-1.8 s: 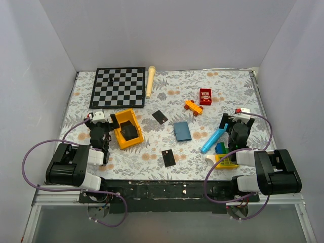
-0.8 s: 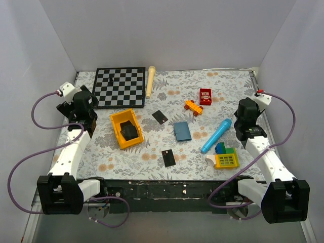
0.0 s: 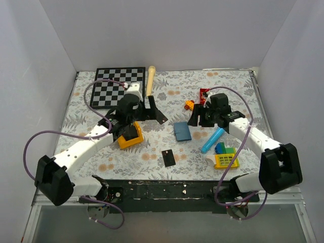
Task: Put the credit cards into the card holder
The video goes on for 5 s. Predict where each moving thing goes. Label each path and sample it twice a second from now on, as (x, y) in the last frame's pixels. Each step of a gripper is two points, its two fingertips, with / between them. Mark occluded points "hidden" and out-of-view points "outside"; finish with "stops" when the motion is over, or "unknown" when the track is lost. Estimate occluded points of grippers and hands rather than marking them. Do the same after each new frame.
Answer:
blue card holder: (182, 131) (182, 131) (181, 132) (180, 132) (182, 130) (188, 129) (189, 129) hidden hidden hidden (176, 134)
robot's left gripper: (140, 110)/(158, 110) (155, 124)/(173, 125) (155, 124)/(172, 125) (147, 127)/(163, 124) (156, 124)/(170, 122) (169, 120)/(180, 114) (173, 127)/(184, 118) (175, 127)/(186, 116) (177, 125)/(183, 120) (177, 123)/(179, 122) (174, 127)/(175, 128)
robot's right gripper: (188, 123)/(198, 124) (185, 133)/(195, 133) (182, 132)/(190, 132) (184, 133)/(184, 133) (188, 127)/(188, 127) (191, 131)/(191, 131) (195, 129)/(195, 129) (185, 130)/(185, 130) (181, 132)/(181, 132) (178, 133)/(190, 125) (187, 131)/(199, 124)

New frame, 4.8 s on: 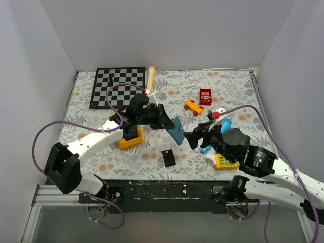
blue card holder: (176, 131) (175, 139) (175, 142) (176, 136) (175, 127) (174, 128) (173, 122) (172, 128) stops
robot's left gripper: (174, 126)/(175, 126) (173, 135)/(174, 136) (174, 137)/(174, 138) (168, 124)/(172, 130) (167, 120)/(170, 124) (170, 122)/(171, 123) (170, 117)/(171, 117) (169, 122)/(171, 122) (172, 122)/(174, 123) (173, 122)/(174, 123) (170, 121)/(172, 121)
robot's right gripper: (184, 132)/(197, 125) (179, 143)/(188, 135) (178, 148)/(183, 141) (182, 140)/(182, 140) (178, 133)/(178, 133) (175, 133)/(178, 131) (178, 128)/(184, 126) (175, 128)/(182, 126) (174, 128)/(181, 127) (176, 127)/(178, 126) (184, 126)/(184, 126)

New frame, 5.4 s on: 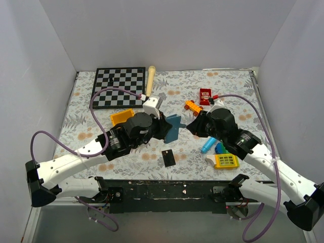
blue card holder: (172, 129) (171, 128) (172, 130) (174, 131) (179, 128) (190, 124) (184, 130) (187, 143) (168, 128) (167, 137) (171, 139)
robot's left gripper: (169, 124)/(171, 124) (168, 123)/(170, 124) (170, 125)/(172, 126) (172, 126)/(174, 126) (172, 125)/(173, 125) (150, 119)/(164, 118) (149, 124)/(164, 122) (148, 126)/(162, 125) (139, 123)/(153, 120) (145, 128)/(158, 126) (155, 135)/(162, 134)
robot's right gripper: (187, 126)/(190, 126) (186, 128)/(192, 127) (183, 127)/(189, 126) (183, 127)/(184, 127) (184, 128)/(185, 128) (192, 123)/(192, 123) (184, 128)/(184, 128) (188, 138)/(188, 138) (168, 123)/(168, 123) (181, 137)/(181, 137) (191, 143)/(191, 143)

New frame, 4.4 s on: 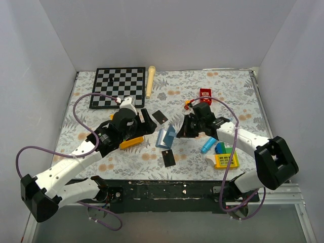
blue card holder: (166, 137) (171, 139) (173, 138) (175, 138) (177, 138) (179, 139) (179, 139) (179, 139) (179, 139) (177, 142) (177, 141)
robot's left gripper: (142, 127)/(156, 125) (153, 134)/(161, 133) (158, 138)/(164, 137) (160, 138)/(165, 137) (167, 135)/(169, 135) (168, 138)/(169, 138) (166, 139)/(167, 139) (167, 136)/(168, 136) (169, 135)/(170, 135) (165, 143)/(166, 143) (164, 141)/(166, 141)
robot's right gripper: (178, 135)/(178, 135) (190, 142)/(190, 142) (193, 143)/(193, 143) (193, 143)/(193, 143) (193, 143)/(193, 143) (195, 143)/(195, 143) (194, 141)/(199, 141) (193, 124)/(198, 125) (189, 128)/(194, 129) (187, 129)/(190, 129) (186, 129)/(188, 129)

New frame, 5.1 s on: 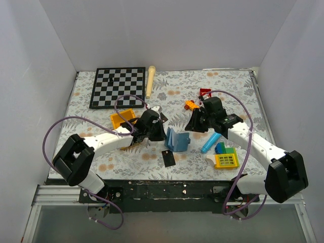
robot's left gripper: (166, 138)/(167, 138) (166, 136)/(167, 136) (165, 140)/(166, 139) (165, 140)/(166, 140) (163, 142)/(164, 142) (163, 143)/(164, 143) stops
robot's right gripper: (186, 128)/(188, 129) (183, 127)/(185, 128) (179, 133)/(181, 133) (182, 137)/(184, 138) (184, 139)/(185, 140) (185, 140)/(186, 141) (186, 140)/(187, 140) (188, 141)/(189, 141) (191, 143)/(192, 143) (191, 145)/(191, 146) (189, 145)/(189, 145)

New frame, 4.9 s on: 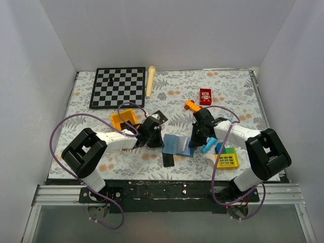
blue card holder: (178, 145) (178, 144) (178, 144) (174, 142) (171, 140) (168, 140) (168, 140) stops
robot's left gripper: (163, 145)/(164, 145) (163, 145)/(164, 145) (163, 145)/(164, 145) (160, 145)/(161, 145) (158, 138)/(160, 138) (153, 131)/(158, 130) (172, 137)/(173, 137) (170, 145)/(171, 145) (170, 145)/(171, 145) (165, 143)/(166, 143) (163, 142)/(164, 142)
robot's right gripper: (189, 146)/(190, 146) (185, 144)/(188, 144) (181, 143)/(187, 144) (178, 143)/(185, 143) (172, 140)/(179, 141) (170, 139)/(176, 140) (170, 139)/(176, 140) (170, 139)/(176, 140) (170, 139)/(176, 140) (169, 139)/(175, 140) (171, 139)/(174, 140)

